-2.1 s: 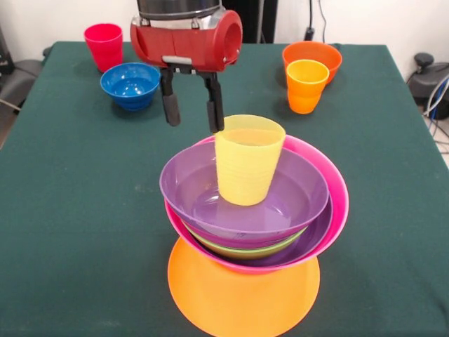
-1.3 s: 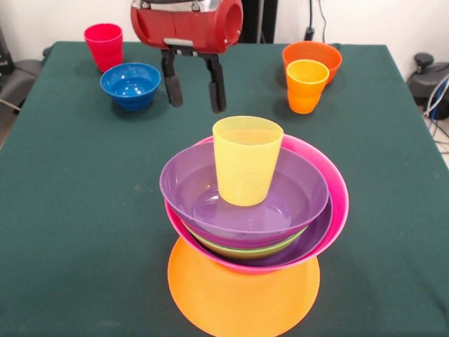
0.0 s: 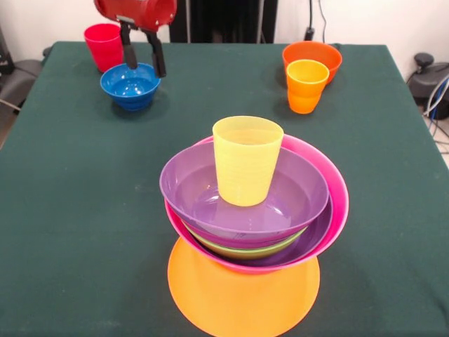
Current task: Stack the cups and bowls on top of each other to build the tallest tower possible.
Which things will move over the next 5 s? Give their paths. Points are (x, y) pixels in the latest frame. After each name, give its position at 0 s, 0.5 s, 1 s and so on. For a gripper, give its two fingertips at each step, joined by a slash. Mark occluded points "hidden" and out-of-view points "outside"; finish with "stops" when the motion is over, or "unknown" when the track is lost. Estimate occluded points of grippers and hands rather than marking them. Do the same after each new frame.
gripper: (157, 76)/(137, 69) (156, 98)/(138, 91) (162, 102)/(144, 95) (157, 98)/(140, 91) (154, 97)/(137, 89) (145, 92)/(129, 85) (148, 84)/(131, 77) (149, 78)/(133, 71) (150, 82)/(134, 74) (159, 85)/(143, 78) (161, 85)/(146, 78)

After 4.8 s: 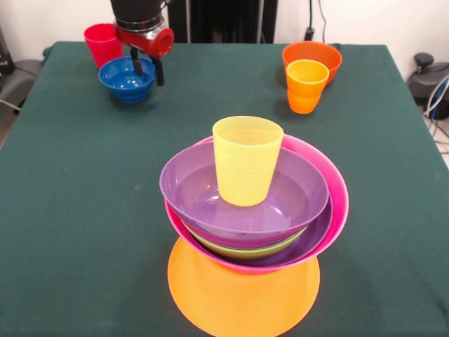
blue bowl: (128, 79) (132, 76) (145, 68) (146, 68) (144, 67) (134, 71) (123, 76) (118, 81) (123, 72) (145, 57) (173, 37)
gripper: (158, 84)/(143, 77) (170, 90)/(156, 83) (170, 91)/(160, 86) (171, 91)/(161, 86) (169, 90)/(159, 86) (157, 86)/(154, 85) (147, 81)/(147, 81) (146, 82)/(146, 82) (149, 73)/(149, 73) (184, 53)/(184, 53) (213, 31)/(213, 31)

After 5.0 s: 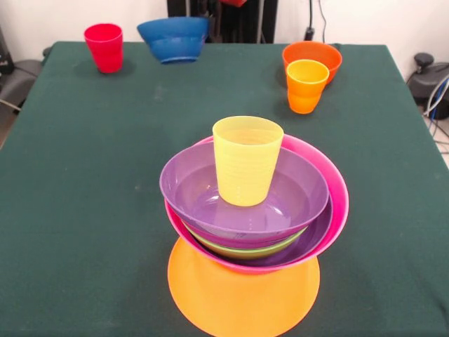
blue bowl: (174, 39) (169, 23) (169, 17) (199, 12) (216, 54) (230, 76) (241, 69) (253, 61) (269, 72) (274, 89) (267, 88)
gripper: (213, 33)/(213, 33) (211, 18)/(211, 18) (221, 11)/(221, 11) (255, 13)/(255, 13) (266, 52)/(266, 52) (279, 81)/(279, 81) (292, 62)/(292, 62) (302, 51)/(302, 51) (322, 70)/(322, 70) (321, 87)/(321, 87) (315, 86)/(315, 86)

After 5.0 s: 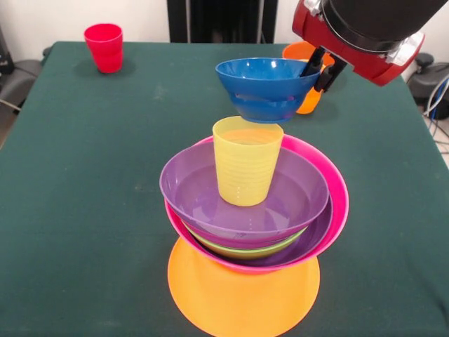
blue bowl: (267, 88) (269, 86) (268, 87) (258, 92) (254, 98) (256, 108) (261, 111) (266, 105) (263, 104) (267, 104) (267, 103)
gripper: (315, 86)/(315, 86) (319, 83)/(319, 83) (318, 85)/(318, 85) (306, 92)/(306, 92) (302, 100)/(302, 100) (304, 113)/(304, 113) (309, 119)/(309, 119) (320, 132)/(289, 107) (315, 132)/(284, 106) (321, 132)/(290, 106) (319, 143)/(287, 118)

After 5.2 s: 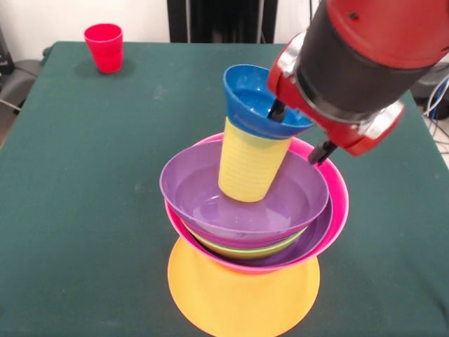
blue bowl: (267, 103) (248, 107) (245, 107) (255, 110) (248, 109) (252, 111) (251, 112) (251, 112) (253, 98) hidden hidden
gripper: (311, 158)/(279, 133) (283, 175)/(252, 149) (286, 176)/(255, 150) (286, 176)/(255, 150) (286, 176)/(255, 150) (286, 175)/(255, 149) (287, 170)/(254, 144) (289, 158)/(255, 130) (290, 137)/(254, 109) (297, 103)/(263, 73) (292, 102)/(260, 73)

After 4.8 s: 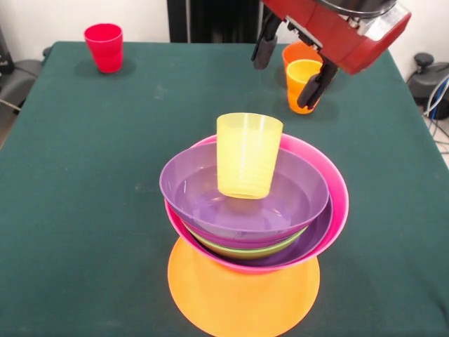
gripper: (300, 101)/(266, 72) (289, 97)/(257, 68) (297, 104)/(265, 78) (300, 126)/(268, 102) (281, 142)/(251, 119) (282, 149)/(253, 126) (282, 151)/(252, 128) (289, 175)/(258, 153) (303, 204)/(270, 183) (302, 224)/(270, 203) (289, 231)/(258, 210)

